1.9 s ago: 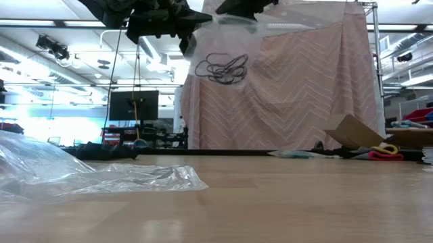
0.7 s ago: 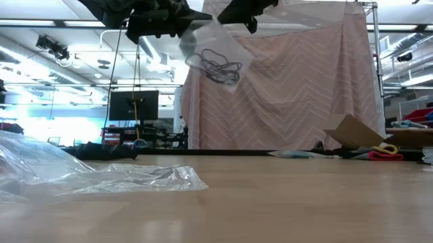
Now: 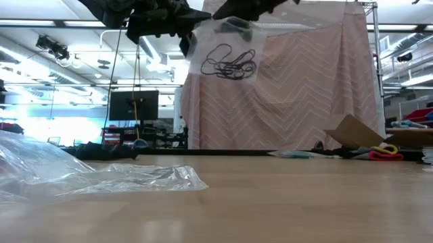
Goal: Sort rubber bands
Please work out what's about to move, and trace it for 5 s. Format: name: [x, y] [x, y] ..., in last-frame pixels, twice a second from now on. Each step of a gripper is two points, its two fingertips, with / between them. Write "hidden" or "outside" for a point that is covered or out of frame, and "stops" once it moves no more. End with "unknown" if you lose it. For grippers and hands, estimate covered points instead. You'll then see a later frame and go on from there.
robot's right gripper: [214, 20]/[215, 31] [214, 29]/[214, 29] [213, 24]/[213, 24] [213, 22]/[213, 22] [213, 20]/[213, 21] [210, 11]/[211, 22] [212, 22]/[215, 31] [209, 16]/[212, 25] [207, 9]/[209, 18] [207, 9]/[208, 16] [208, 13]/[208, 15]

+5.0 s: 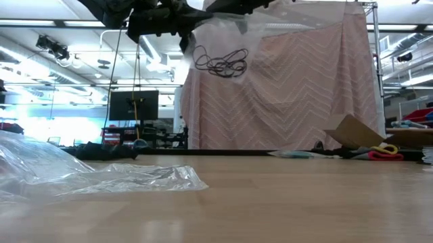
clear zip bag with black rubber bands: [225, 47] [225, 49] [217, 50] [210, 51] [205, 53] [214, 37] [220, 62] stops
robot's left gripper: [213, 15]/[213, 15] [213, 14]/[213, 14] [213, 16]/[213, 16] [211, 18]/[211, 18] [210, 17]/[210, 17] [208, 27]/[208, 27] [209, 28]/[209, 28] [212, 23]/[212, 23] [212, 23]/[212, 23] [209, 26]/[208, 20] [209, 23]/[208, 18]
robot's right gripper: [208, 13]/[208, 15] [209, 17]/[209, 18] [212, 21]/[212, 21] [214, 24]/[214, 24] [217, 31]/[217, 31] [215, 9]/[215, 17] [213, 17]/[214, 27] [213, 17]/[214, 27] [217, 31]/[217, 31] stops

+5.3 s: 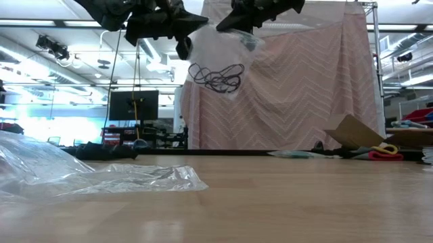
clear zip bag with black rubber bands: [223, 59] [222, 59] [222, 59] [222, 59] [221, 60] [220, 60] [215, 58] [213, 56] [217, 56] stops
robot's left gripper: [209, 21]/[209, 20] [209, 21]/[209, 21] [209, 21]/[209, 21] [209, 20]/[209, 20] [209, 18]/[209, 18] [209, 20]/[209, 20] [200, 19]/[200, 19] [199, 17]/[199, 17] [205, 16]/[205, 16] stops
robot's right gripper: [218, 30]/[218, 30] [213, 20]/[213, 26] [212, 22]/[213, 26] [211, 19]/[211, 24] [211, 21]/[212, 25] [212, 24]/[212, 25] [213, 26]/[213, 27] [211, 18]/[211, 23] [210, 16]/[211, 24] stops

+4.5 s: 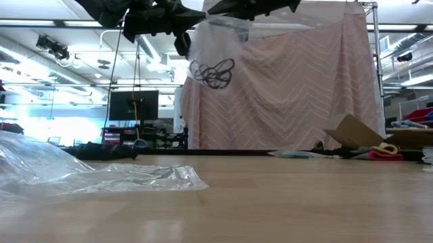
robot's right gripper: [209, 13]/[209, 21] [209, 14]/[210, 22] [208, 15]/[210, 23] [209, 19]/[210, 23] [210, 23]/[210, 23] [210, 23]/[210, 23] [211, 23]/[211, 23] [208, 15]/[210, 24] [210, 21]/[210, 22] stops

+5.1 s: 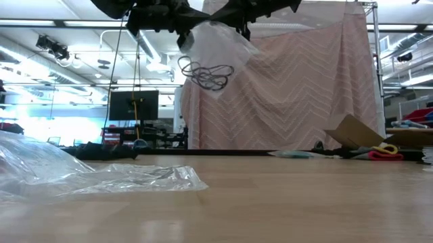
clear zip bag with black rubber bands: [216, 58] [211, 56] [205, 54] [202, 53] [201, 53] [205, 59] [214, 76] [235, 99] [272, 132] [271, 146] [269, 152]
robot's left gripper: [209, 17]/[209, 17] [206, 16]/[206, 16] [204, 14]/[204, 14] [199, 14]/[199, 14] [199, 14]/[199, 14] [199, 13]/[199, 13] [204, 27]/[204, 27] [233, 63]/[233, 63] [265, 95]/[265, 95] [270, 103]/[271, 98] [270, 91]/[269, 84]
robot's right gripper: [211, 22]/[211, 23] [212, 24]/[212, 24] [216, 28]/[216, 28] [225, 37]/[225, 37] [231, 42]/[231, 42] [234, 39]/[235, 50] [243, 36]/[245, 45] [254, 27]/[257, 34] [261, 17]/[264, 24] [262, 17]/[266, 24] [258, 8]/[261, 16]

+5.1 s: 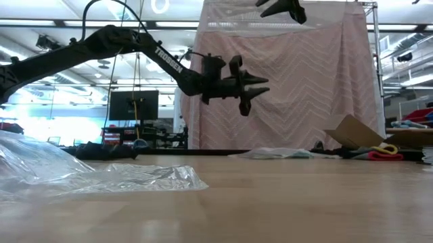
robot's left gripper: [270, 86]/[269, 78] [264, 63]/[262, 56] [260, 35]/[259, 32] [210, 56]/[210, 54] [182, 34]/[182, 31] [165, 26]/[166, 21] [133, 48]/[133, 41] [59, 59]/[54, 49] [58, 59]/[52, 49] [56, 63]/[50, 53] [44, 68]/[38, 58]
robot's right gripper: [257, 7]/[261, 16] [256, 6]/[260, 14] outside outside [240, 27]/[241, 36] [228, 61]/[226, 72] [178, 65]/[179, 75] [309, 131]/[309, 131] outside outside outside

